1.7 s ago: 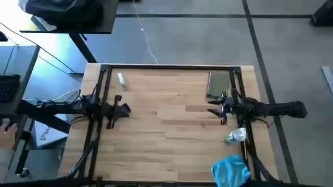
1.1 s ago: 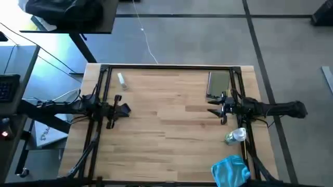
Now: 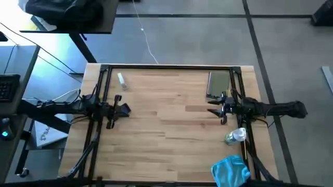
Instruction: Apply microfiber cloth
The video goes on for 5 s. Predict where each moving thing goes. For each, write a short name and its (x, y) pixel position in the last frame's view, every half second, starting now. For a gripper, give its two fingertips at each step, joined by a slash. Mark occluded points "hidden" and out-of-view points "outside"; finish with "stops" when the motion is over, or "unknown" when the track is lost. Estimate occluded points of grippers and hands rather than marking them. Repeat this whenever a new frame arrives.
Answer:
left gripper: (129, 114)/(129, 116) (129, 114)/(129, 116) (127, 113)/(127, 115) (124, 110)/(123, 112) (125, 107)/(125, 109) (133, 104)/(132, 106) (140, 102)/(140, 103) (141, 102)/(141, 103) stops
right gripper: (208, 102)/(207, 110) (209, 98)/(209, 106) (214, 96)/(216, 104) (220, 96)/(223, 101) (220, 97)/(221, 102) (224, 103)/(226, 110) (227, 110)/(231, 117) (225, 111)/(229, 120) (223, 113)/(227, 122) (223, 117)/(228, 126) (228, 124)/(233, 133)

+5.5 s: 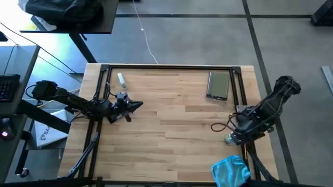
spray bottle with white cap: (236, 136) (234, 136) (233, 135) (230, 133) (228, 131) (226, 129) (224, 126) (222, 123) (217, 121) (211, 121) (191, 100)
right gripper: (233, 131)/(238, 140) (232, 131)/(237, 140) (231, 130)/(235, 138) (229, 127)/(233, 136) (227, 126)/(232, 134) (225, 123)/(230, 132) (222, 120)/(227, 128) (220, 117)/(225, 125) (215, 115)/(220, 124) (210, 114)/(215, 123) (194, 94)/(197, 103)

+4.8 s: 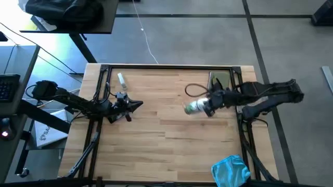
spray bottle with white cap: (196, 106) (182, 91) (187, 92) stops
pink smartphone: (119, 113) (119, 113) (119, 113) (119, 113) (119, 113) (119, 113) (119, 113) (119, 113) (119, 113) (121, 115) (127, 121)
left gripper: (143, 102)/(143, 103) (144, 103)/(144, 104) (143, 100)/(143, 102) (142, 99)/(142, 100) (144, 101)/(144, 102) (147, 109)/(147, 110) (139, 112)/(140, 117) (124, 109)/(124, 120) (124, 108)/(123, 118) (125, 112)/(125, 119) (129, 118)/(128, 124)
right gripper: (200, 101)/(203, 110) (186, 85)/(189, 94) (187, 84)/(189, 92) (187, 82)/(189, 91) (187, 86)/(189, 96) (188, 97)/(190, 112) (184, 115)/(186, 131) (172, 129)/(174, 141) (159, 130)/(160, 136) (151, 135)/(151, 138) (147, 134)/(148, 139)

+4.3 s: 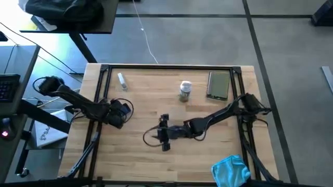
pink smartphone: (119, 113) (125, 119) (131, 124) (136, 130) (138, 133) (140, 136) (149, 135) (162, 131) (169, 134) (159, 135) (161, 144)
left gripper: (124, 109)/(123, 117) (127, 115)/(127, 122) (131, 122)/(130, 126) (135, 128)/(134, 131) (137, 130)/(136, 133) (139, 132)/(138, 136) (137, 131)/(137, 133) (141, 125)/(141, 130) (144, 126)/(143, 134) (147, 134)/(145, 142) (136, 133)/(133, 142)
right gripper: (152, 135)/(152, 138) (149, 134)/(149, 138) (145, 134)/(146, 139) (141, 133)/(143, 140) (140, 134)/(141, 139) (138, 136)/(140, 139) (149, 135)/(151, 138) (163, 132)/(164, 135) (169, 134)/(169, 137) (161, 135)/(161, 138) (167, 142)/(167, 145)

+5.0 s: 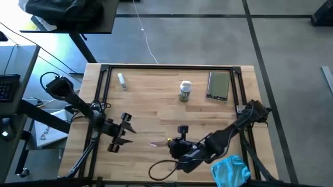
pink smartphone: (161, 144) (154, 138) (147, 133) (140, 127) (139, 126) (139, 126) (139, 123) (141, 121) (144, 118) (141, 118) (140, 117)
left gripper: (136, 133)/(133, 142) (138, 129)/(136, 137) (140, 126)/(138, 133) (142, 122)/(141, 128) (141, 123)/(141, 127) (141, 123)/(140, 126) (141, 120)/(141, 123) (143, 115)/(144, 118) (146, 110)/(147, 114) (143, 110)/(144, 113) (142, 109)/(143, 112)
right gripper: (167, 142)/(167, 145) (160, 137)/(160, 140) (153, 132)/(153, 135) (146, 127)/(146, 130) (145, 127)/(145, 129) (145, 125)/(145, 129) (149, 119)/(148, 125) (164, 104)/(165, 112) (179, 90)/(181, 99) (181, 86)/(184, 95) (181, 84)/(186, 90)

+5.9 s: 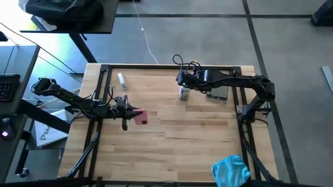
spray bottle with white cap: (185, 90) (185, 92) (186, 93) (184, 94) (178, 107) (173, 117) (170, 123) (171, 125) stops
pink smartphone: (140, 117) (140, 117) (140, 117) (140, 117) (138, 111) (137, 108) (137, 106) (137, 107) (137, 107) (138, 108) (138, 105)
left gripper: (142, 109)/(143, 112) (142, 109)/(143, 112) (142, 109)/(143, 112) (142, 109)/(143, 112) (139, 103)/(141, 106) (138, 99)/(140, 102) (137, 98)/(139, 101) (137, 98)/(140, 101) (138, 99)/(140, 102) (139, 100)/(142, 103) (139, 97)/(142, 100)
right gripper: (181, 83)/(188, 87) (182, 85)/(189, 89) (181, 88)/(190, 91) (180, 90)/(188, 94) (175, 104)/(182, 109) (171, 114)/(177, 120) (167, 120)/(174, 125) (167, 121)/(175, 126) (169, 114)/(177, 121) (179, 100)/(184, 109) (188, 99)/(189, 108)

